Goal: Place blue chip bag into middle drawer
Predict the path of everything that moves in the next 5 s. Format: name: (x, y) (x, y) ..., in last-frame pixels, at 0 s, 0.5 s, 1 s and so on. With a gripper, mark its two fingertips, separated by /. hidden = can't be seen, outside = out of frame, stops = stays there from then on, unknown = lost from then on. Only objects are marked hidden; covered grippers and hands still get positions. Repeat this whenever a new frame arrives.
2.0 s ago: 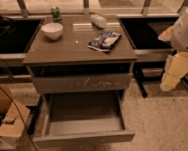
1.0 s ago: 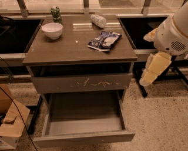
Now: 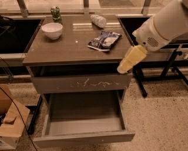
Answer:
blue chip bag: (105, 41) (105, 41) (105, 41) (105, 41) (105, 41) (105, 41) (103, 41) (100, 40) (98, 40) (94, 31) (91, 26)
robot gripper with yellow fingers: (120, 71)/(133, 34) (105, 60)/(121, 28) (100, 54)/(116, 27) (98, 51)/(113, 27) (96, 48)/(111, 29) (95, 47)/(110, 30) (95, 47)/(107, 32) (96, 47)/(104, 34) (97, 46)/(101, 37) (95, 38)/(99, 30) (93, 34)/(97, 25)

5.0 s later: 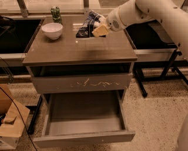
blue chip bag: (91, 26) (90, 31) (87, 42) (89, 59) (91, 76) (92, 88) (92, 88) (90, 99) (90, 103) (90, 104) (89, 108)
robot gripper with yellow fingers: (93, 34)/(97, 25) (93, 39)/(97, 30) (91, 50)/(95, 39) (94, 67)/(97, 55) (97, 83)/(99, 71) (99, 94)/(101, 82) (98, 95)/(100, 83) (95, 106)/(98, 96) (94, 110)/(98, 101) (94, 112)/(97, 102) (93, 115)/(96, 106)

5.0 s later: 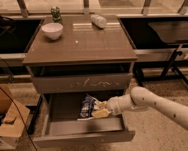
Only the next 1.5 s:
blue chip bag: (89, 108) (90, 113) (88, 118) (87, 121)
robot gripper with yellow fingers: (93, 115)/(96, 106) (93, 119)/(96, 111) (91, 123)/(95, 116) (89, 126)/(93, 119)

